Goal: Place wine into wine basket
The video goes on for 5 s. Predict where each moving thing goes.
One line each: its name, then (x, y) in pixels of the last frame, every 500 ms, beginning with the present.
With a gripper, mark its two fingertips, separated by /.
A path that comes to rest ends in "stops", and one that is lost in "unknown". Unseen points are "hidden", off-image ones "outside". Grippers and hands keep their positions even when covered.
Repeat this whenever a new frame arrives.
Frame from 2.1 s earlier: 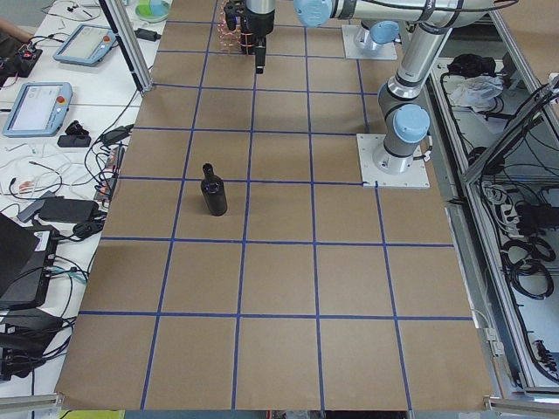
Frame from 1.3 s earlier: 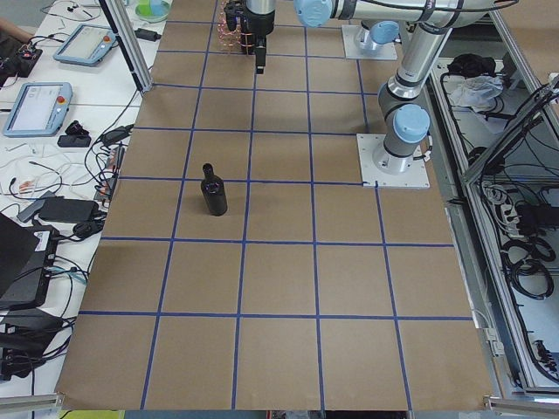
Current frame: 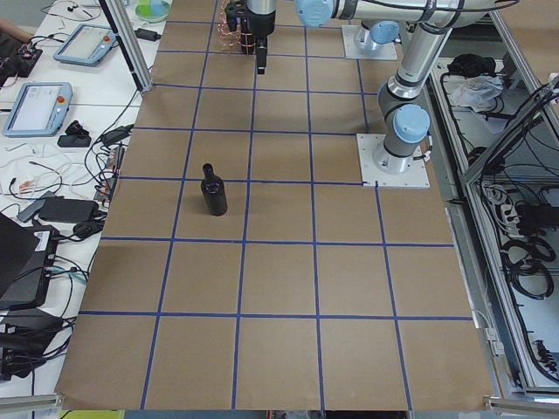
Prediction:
dark wine bottle: (213, 191) (213, 191) (213, 191) (213, 191) (213, 191) (213, 191) (213, 191) (213, 191) (213, 191) (213, 191) (210, 164)
robot's left gripper: (261, 74)/(260, 56) (261, 75)/(260, 57) (260, 78)/(260, 59) (246, 101)/(248, 82) (230, 134)/(230, 112) (213, 163)/(214, 140) (207, 178)/(208, 154) (205, 182)/(207, 162) (205, 182)/(206, 166) (205, 178)/(206, 170) (202, 151)/(202, 144)

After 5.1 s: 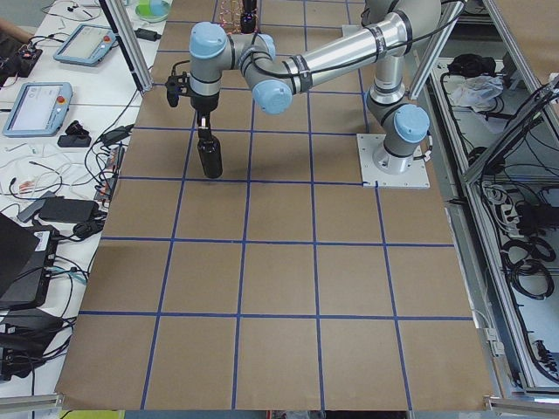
dark wine bottle: (209, 155) (229, 120) (246, 96) (256, 95) (266, 94) (271, 93) stops
robot's left gripper: (203, 137)/(203, 130) (220, 97)/(220, 90) (245, 78)/(244, 71) (257, 76)/(256, 70) (261, 77)/(261, 71) (263, 76)/(262, 70) (264, 75)/(264, 70) (265, 77)/(265, 64) (262, 71)/(261, 53) (244, 70)/(242, 51) (247, 73)/(246, 53)

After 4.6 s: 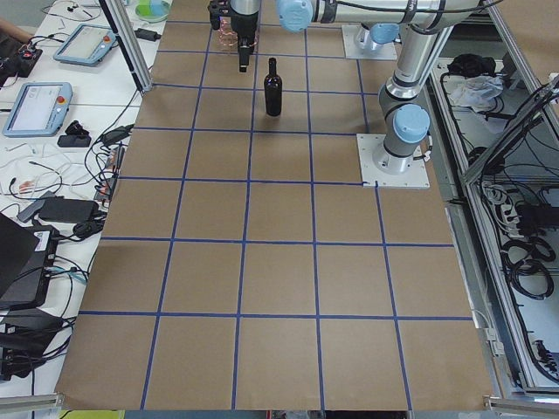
dark wine bottle: (273, 91) (274, 91) (274, 91) (274, 91) (274, 91) (274, 91) (274, 91) (274, 90) (273, 90) (272, 63) (271, 35)
robot's left gripper: (243, 72)/(242, 53) (248, 72)/(247, 53) (253, 77)/(252, 59) (254, 80)/(253, 62) stops
robot's right gripper: outside outside (271, 5)/outside (276, 44)/(279, 32) (274, 62)/(280, 49) (274, 69)/(278, 56) (272, 76)/(276, 62) (272, 76)/(275, 68) (272, 73)/(274, 68) (264, 52)/(266, 48) (265, 8)/(267, 4)

